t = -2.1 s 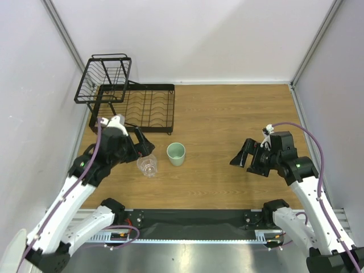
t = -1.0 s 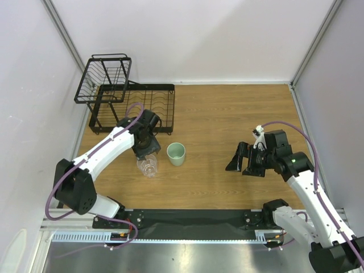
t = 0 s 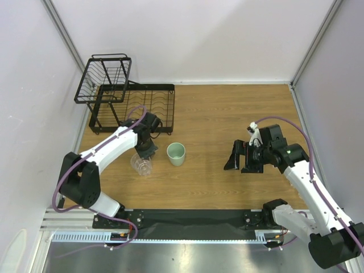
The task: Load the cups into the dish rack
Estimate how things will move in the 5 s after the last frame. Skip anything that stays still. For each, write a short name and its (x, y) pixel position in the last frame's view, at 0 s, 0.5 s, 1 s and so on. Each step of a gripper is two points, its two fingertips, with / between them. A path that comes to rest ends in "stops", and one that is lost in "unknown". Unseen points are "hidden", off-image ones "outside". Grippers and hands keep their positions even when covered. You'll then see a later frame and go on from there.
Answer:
large clear glass: (141, 164) (146, 151) (161, 126) (163, 114) (160, 110) (160, 110) (159, 112) (158, 108) (158, 92) (161, 89) (162, 92)
robot's left gripper: (149, 158)/(149, 158) (150, 143)/(150, 143) (159, 124)/(159, 124) (154, 114)/(154, 114) (151, 111)/(151, 111) (152, 111)/(152, 111) (151, 114)/(151, 114) (150, 139)/(146, 132) (136, 151)/(148, 144) (132, 157)/(148, 152) (132, 155)/(148, 152)
robot's right gripper: (225, 168)/(241, 171) (215, 155)/(229, 158) (199, 119)/(207, 127) (178, 105)/(185, 113) (169, 100)/(178, 105) (164, 102)/(171, 106) (162, 105)/(168, 107) (162, 106)/(171, 105) (153, 86)/(165, 80) (157, 88)/(168, 82) (157, 90)/(168, 85)

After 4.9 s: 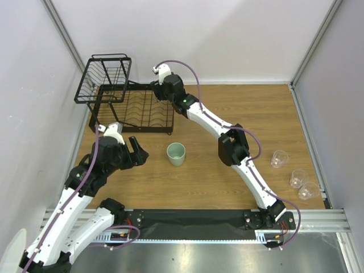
pale green cup: (176, 154) (176, 154) (176, 154) (176, 154) (176, 154) (176, 154) (176, 154) (176, 154) (177, 154) (177, 147) (174, 123)
robot's left gripper: (131, 157)/(147, 154) (131, 154)/(148, 151) (132, 152)/(149, 150) (132, 152)/(149, 150) (132, 152)/(149, 150) (132, 149)/(149, 147) (144, 145)/(157, 143) (163, 154)/(170, 153) (166, 155)/(172, 153) (170, 152)/(170, 152) (167, 125)/(167, 125)
robot's right gripper: (157, 91)/(167, 85) (159, 90)/(170, 86) (161, 92)/(172, 88) (161, 93)/(172, 89) (159, 94)/(173, 89) (157, 94)/(173, 88) (172, 74)/(192, 73) (206, 152)/(223, 151) (215, 149)/(230, 149) (212, 150)/(226, 151) (201, 120)/(211, 126)

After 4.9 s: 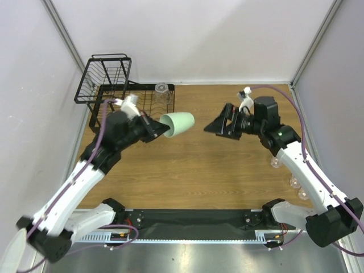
pale green cup: (177, 124) (163, 117) (146, 113) (143, 112) (142, 112) (141, 107) (150, 99) (158, 101) (162, 104) stops
robot's left gripper: (169, 127)/(169, 127) (156, 122)/(156, 122) (146, 118)/(146, 118) (145, 117)/(145, 117) (145, 118)/(145, 118) (148, 133)/(143, 127) (136, 152)/(145, 142) (131, 157)/(147, 151) (119, 160)/(138, 156) (119, 160)/(138, 156) (120, 157)/(139, 154)
robot's right gripper: (204, 129)/(216, 133) (191, 95)/(193, 102) (168, 93)/(169, 99) (152, 98)/(155, 103) (149, 99)/(151, 104) (145, 98)/(151, 99) (146, 92)/(158, 88) (147, 96)/(159, 91) (153, 102)/(165, 96) (157, 102)/(168, 97) (155, 103)/(171, 97)

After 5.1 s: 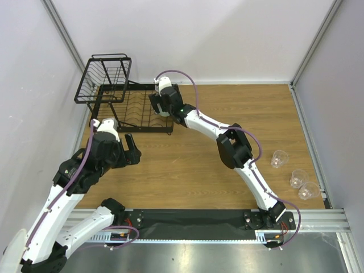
small clear glass: (279, 159) (279, 159) (279, 159) (279, 159) (279, 159) (279, 159) (279, 159) (275, 158) (231, 122) (188, 101) (159, 93)
robot's left gripper: (120, 156)/(140, 153) (128, 149)/(146, 145) (151, 150)/(166, 145) (160, 152)/(174, 146) (158, 154)/(172, 149) (159, 154)/(172, 148) (159, 155)/(172, 149) (159, 154)/(172, 148) (151, 133)/(163, 127) (144, 113)/(150, 106) (140, 97)/(145, 96)
robot's right gripper: (156, 104)/(172, 98) (167, 91)/(185, 88) (246, 127)/(265, 133) (268, 143)/(282, 151) (272, 149)/(285, 155) (271, 150)/(283, 157) (269, 152)/(277, 157) (271, 154)/(271, 154) (235, 119)/(235, 119) (179, 85)/(179, 85) (163, 88)/(163, 88)

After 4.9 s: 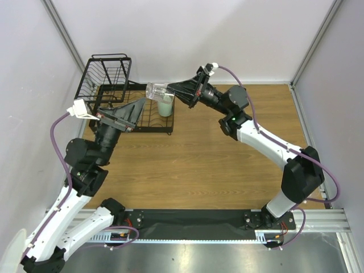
small clear glass: (160, 93) (154, 94) (149, 95) (147, 96) (148, 97) (148, 98) hidden hidden hidden hidden hidden
robot's left gripper: (141, 100)/(145, 97) (139, 95)/(147, 95) (136, 96)/(144, 95) (137, 93)/(144, 91) (136, 90)/(140, 89) (138, 90)/(145, 88) (113, 69)/(125, 66) (96, 58)/(109, 54) (95, 61)/(106, 56) (98, 66)/(107, 61) (98, 69)/(107, 64)
robot's right gripper: (167, 86)/(167, 86) (159, 89)/(159, 89) (158, 85)/(158, 85) (152, 89)/(152, 89) (150, 91)/(150, 91) (155, 89)/(150, 105) (201, 108)/(208, 116) (219, 120)/(231, 125) (227, 113)/(243, 117) (229, 112)/(246, 117) (233, 110)/(249, 115)

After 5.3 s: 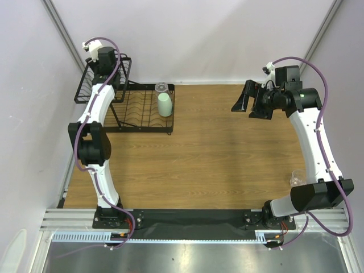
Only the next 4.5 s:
robot's left gripper: (98, 70)/(106, 64) (99, 71)/(108, 66) (97, 76)/(111, 67) (107, 62)/(123, 50) (148, 82)/(163, 76) (156, 76)/(172, 73) (156, 82)/(174, 80) (155, 83)/(173, 81) (154, 84)/(172, 83) (152, 86)/(171, 85)
robot's right gripper: (233, 109)/(249, 115) (232, 109)/(249, 115) (234, 109)/(251, 116) (243, 116)/(261, 124) (276, 142)/(291, 153) (288, 157)/(298, 164) (293, 160)/(301, 166) (292, 165)/(298, 170) (292, 170)/(298, 175) (291, 173)/(292, 174)

